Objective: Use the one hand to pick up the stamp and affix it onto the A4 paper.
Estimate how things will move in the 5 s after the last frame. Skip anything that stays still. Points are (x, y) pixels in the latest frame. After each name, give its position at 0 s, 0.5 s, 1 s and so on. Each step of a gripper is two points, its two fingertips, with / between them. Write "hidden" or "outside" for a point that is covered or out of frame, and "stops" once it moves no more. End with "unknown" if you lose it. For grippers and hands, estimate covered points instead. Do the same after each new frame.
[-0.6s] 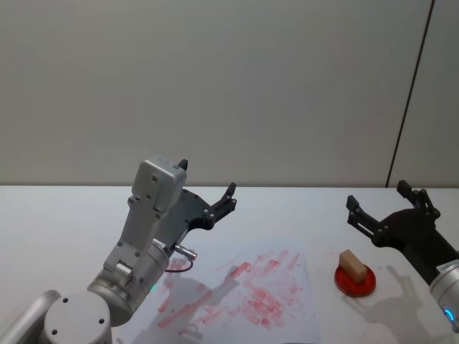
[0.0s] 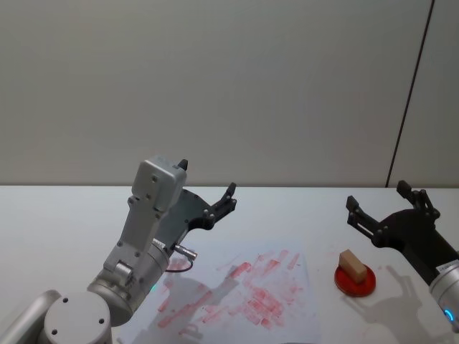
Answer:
wooden block stamp: (353, 266) (353, 266) (353, 266) (353, 266) (353, 266) (353, 264) (344, 255) (322, 250) (301, 265) (281, 280) (267, 289)
robot's right gripper: (352, 202)/(399, 187) (346, 215)/(390, 197) (346, 246)/(386, 225) (345, 268)/(383, 246) (341, 269)/(371, 253) (349, 262)/(362, 256) (346, 250)/(355, 246) (314, 240)/(322, 235) (286, 256)/(294, 251) (269, 277)/(277, 271) (264, 289)/(272, 282)

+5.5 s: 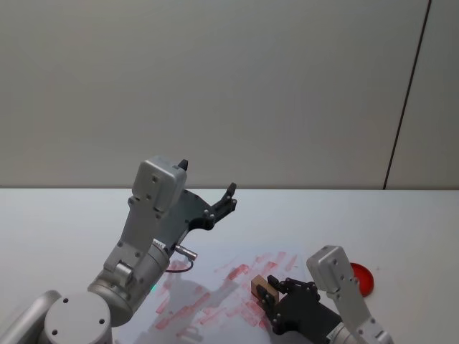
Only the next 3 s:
wooden block stamp: (265, 291) (275, 259) (302, 226) (330, 227) (345, 241) (349, 254) (351, 261)
robot's right gripper: (261, 291)/(269, 285) (269, 253)/(277, 247) (302, 220)/(311, 215) (332, 224)/(340, 219) (344, 238)/(353, 234) (347, 251)/(355, 247) (345, 259)/(358, 253)

